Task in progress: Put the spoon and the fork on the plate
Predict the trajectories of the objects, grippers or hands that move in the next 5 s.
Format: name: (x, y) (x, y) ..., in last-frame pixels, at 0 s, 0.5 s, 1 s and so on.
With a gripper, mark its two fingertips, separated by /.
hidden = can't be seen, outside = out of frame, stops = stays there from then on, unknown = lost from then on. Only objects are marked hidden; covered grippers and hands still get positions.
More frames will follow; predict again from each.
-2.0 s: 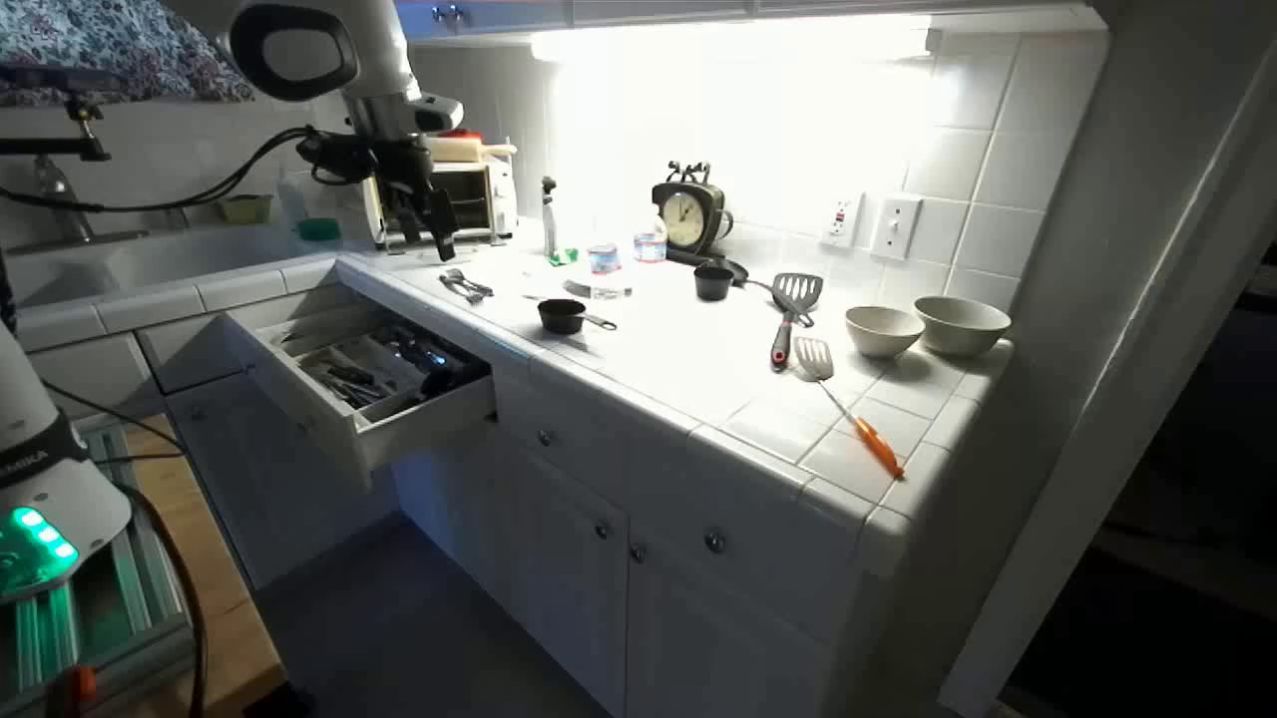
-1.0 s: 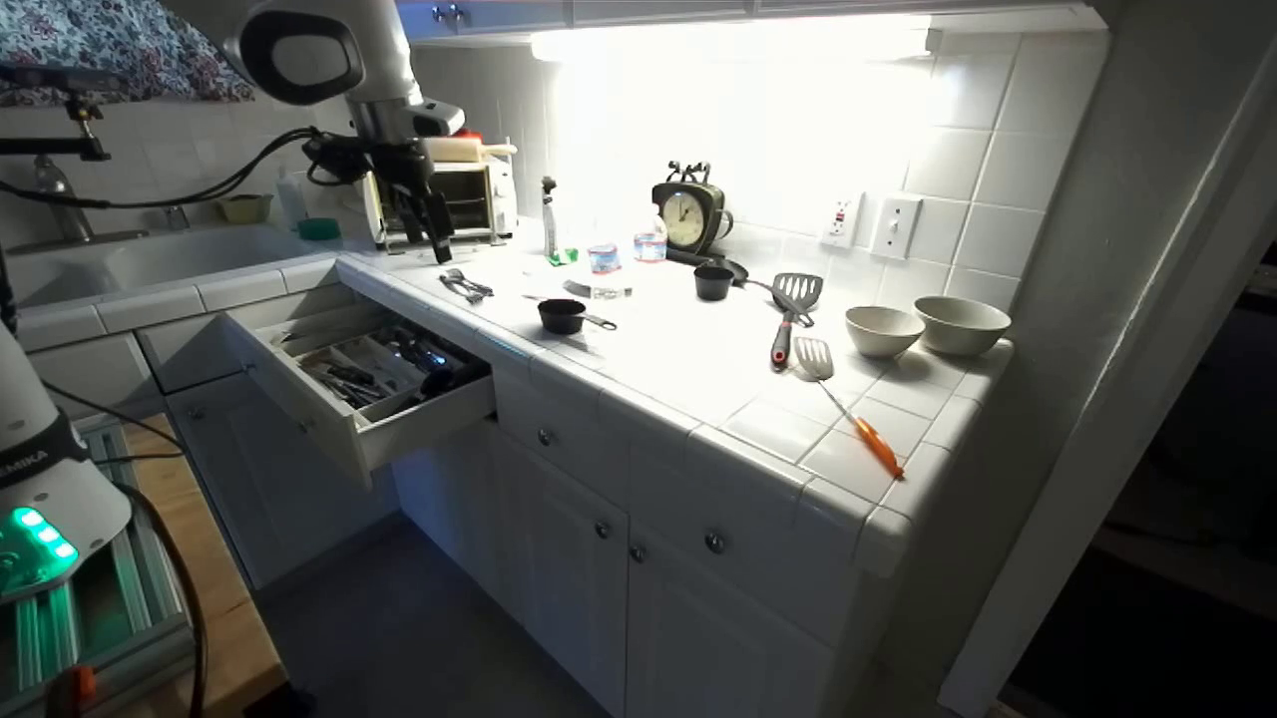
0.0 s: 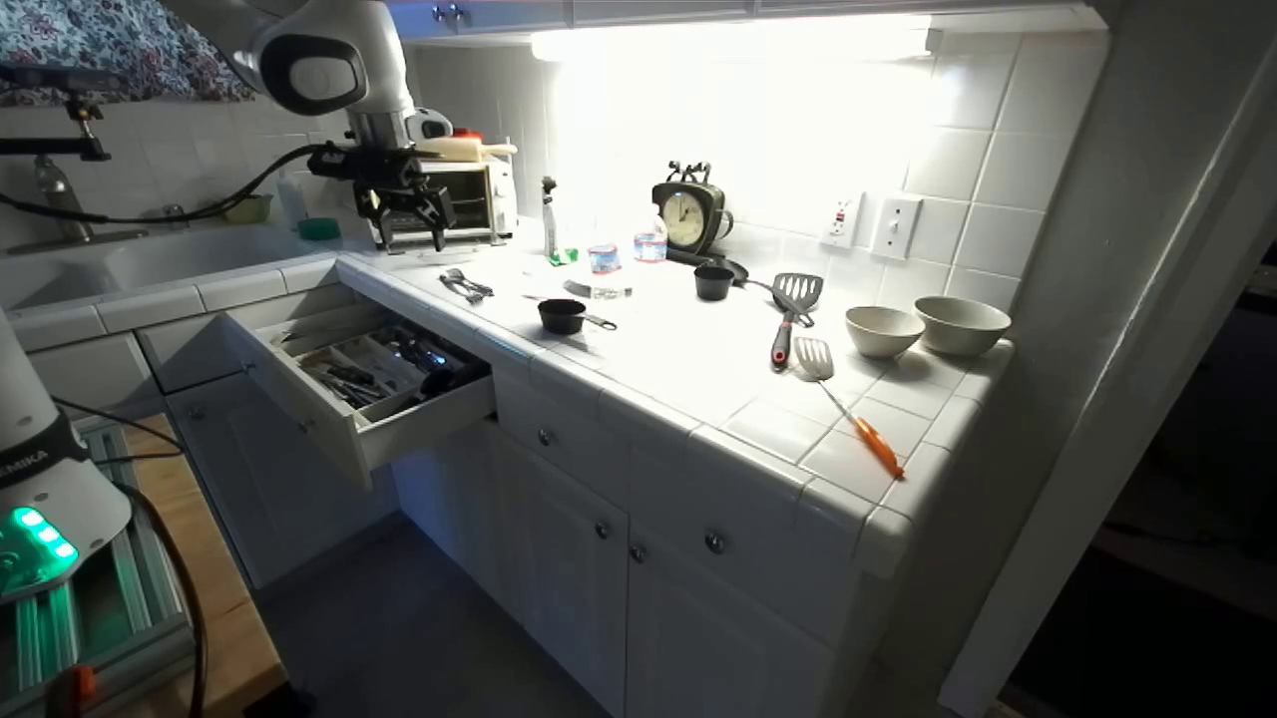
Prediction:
gripper: (440, 249)/(392, 243) (442, 248)/(391, 244) (449, 250)/(397, 252) (447, 246)/(397, 251) (452, 255)/(407, 267) (466, 269)/(423, 283) (479, 279)/(435, 290) (484, 280)/(441, 289) (490, 286)/(447, 297) (490, 294)/(446, 302) (483, 297)/(438, 302)

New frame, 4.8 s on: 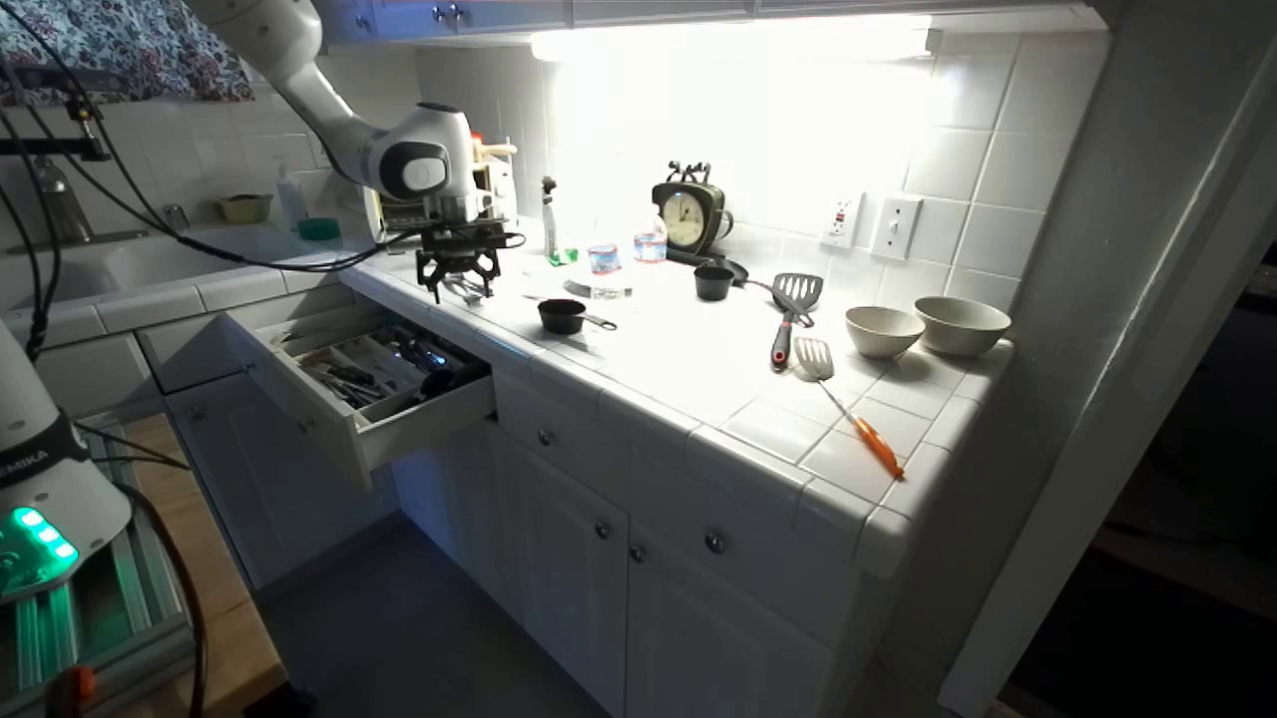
metal spoon: (459, 289) (459, 289) (457, 289) (457, 289) (456, 289) (452, 291) (451, 291) (466, 277) (489, 262) (512, 252) (531, 255)
gripper: (486, 296)/(441, 302) (482, 299)/(437, 304) (487, 283)/(443, 291) (474, 281)/(430, 289) (472, 287)/(434, 295) (461, 292)/(445, 296) (455, 293)/(451, 294) (469, 282)/(465, 283) (499, 262)/(495, 263) (517, 254)/(514, 255) (537, 259)/(533, 260)

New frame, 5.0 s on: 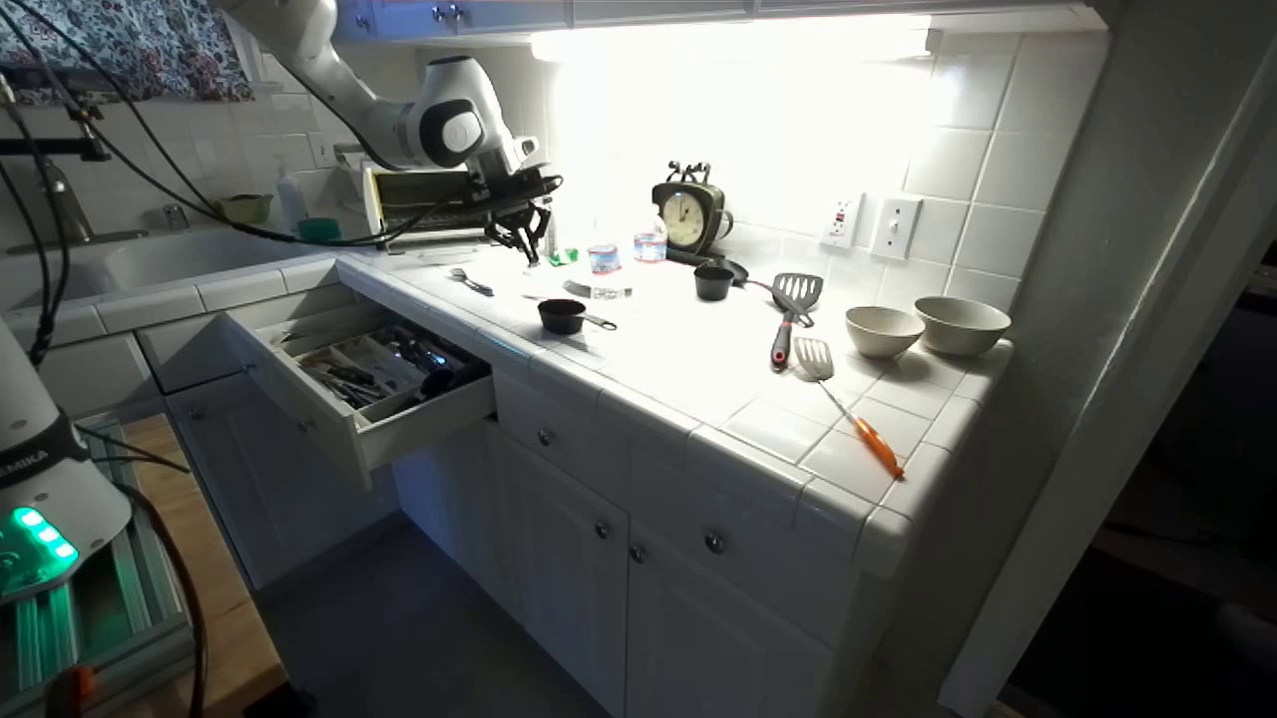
metal spoon: (531, 255) (533, 256) (537, 257) (545, 262) (554, 266) (566, 269) (573, 276) (577, 279) stops
gripper: (537, 259)/(533, 260) (541, 260)/(537, 262) (543, 261)/(539, 262) (552, 265)/(548, 265) (563, 267)/(559, 268) (571, 268)/(568, 268) (579, 271)/(576, 271) (582, 273)/(579, 274) (587, 271)/(576, 273) (591, 267)/(573, 270) (596, 252)/(560, 259)

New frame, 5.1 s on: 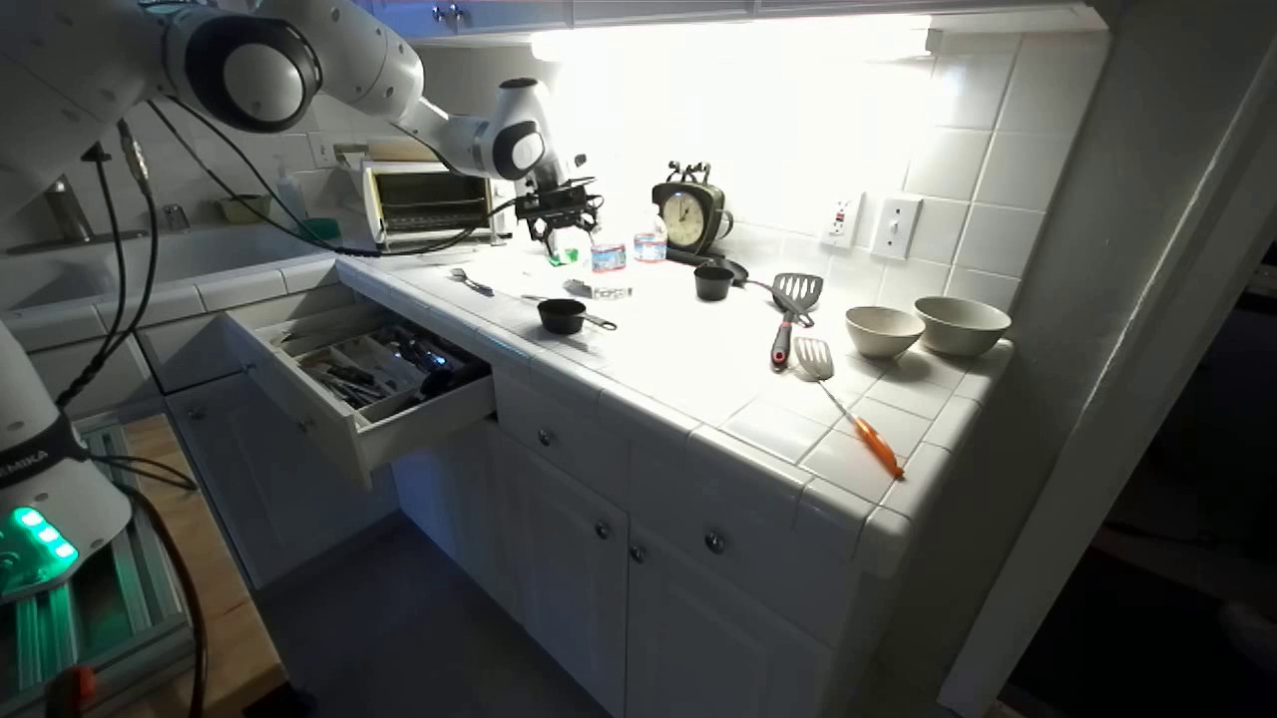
metal fork: (471, 283) (471, 283) (471, 283) (471, 283) (471, 283) (471, 283) (473, 283) (474, 283) (476, 284) (480, 284) (503, 272)
gripper: (593, 247)/(555, 254) (567, 246)/(527, 248) (548, 259)/(506, 260) (523, 266)/(480, 266) (507, 271)/(464, 272) (503, 276)/(461, 279) (502, 279)/(461, 284) (491, 287)/(469, 290) (482, 289)/(480, 290) (486, 289)/(484, 290) (507, 281)/(505, 281)

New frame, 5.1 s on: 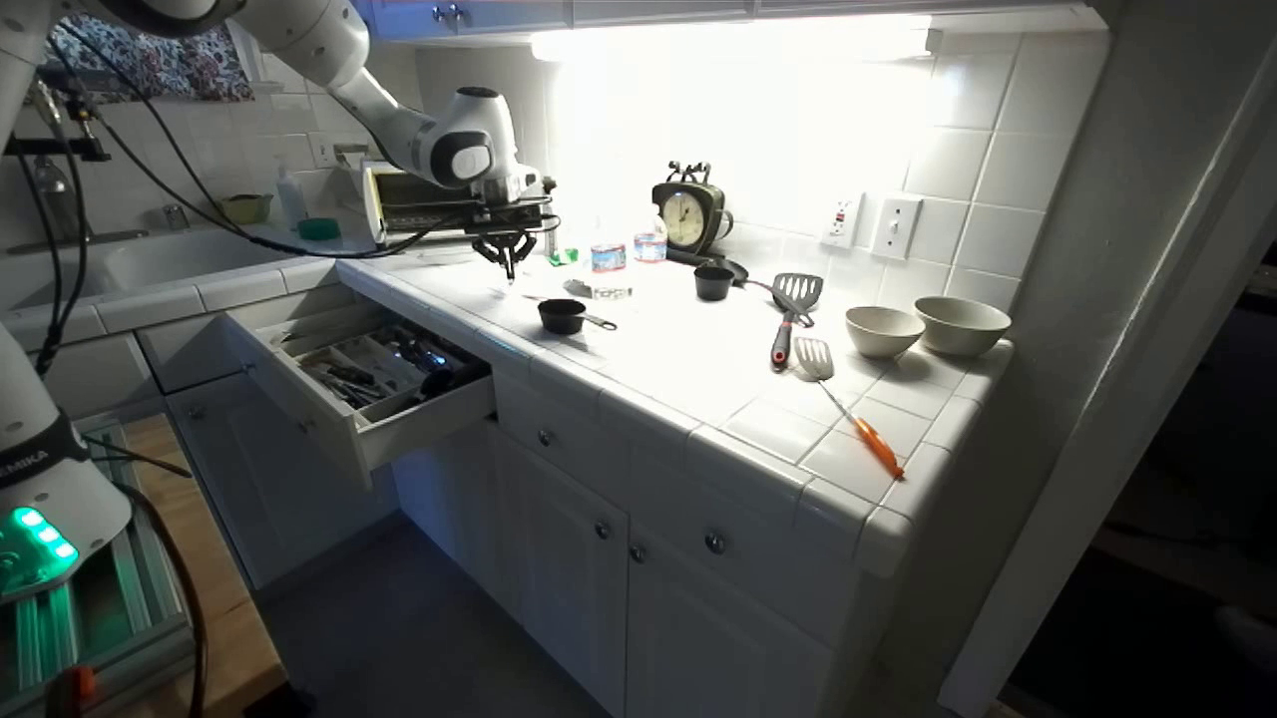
metal fork: (509, 269) (538, 259) (554, 260) (564, 268) (569, 271) (570, 272) (571, 275) stops
gripper: (513, 277)/(512, 278) (542, 265)/(540, 265) (557, 265)/(555, 265) (568, 272)/(567, 272) (572, 273)/(570, 273) (572, 273)/(571, 273) (573, 273)/(571, 274) (581, 270)/(563, 275) (588, 264)/(555, 273) (595, 257)/(556, 267) (590, 255)/(550, 261)

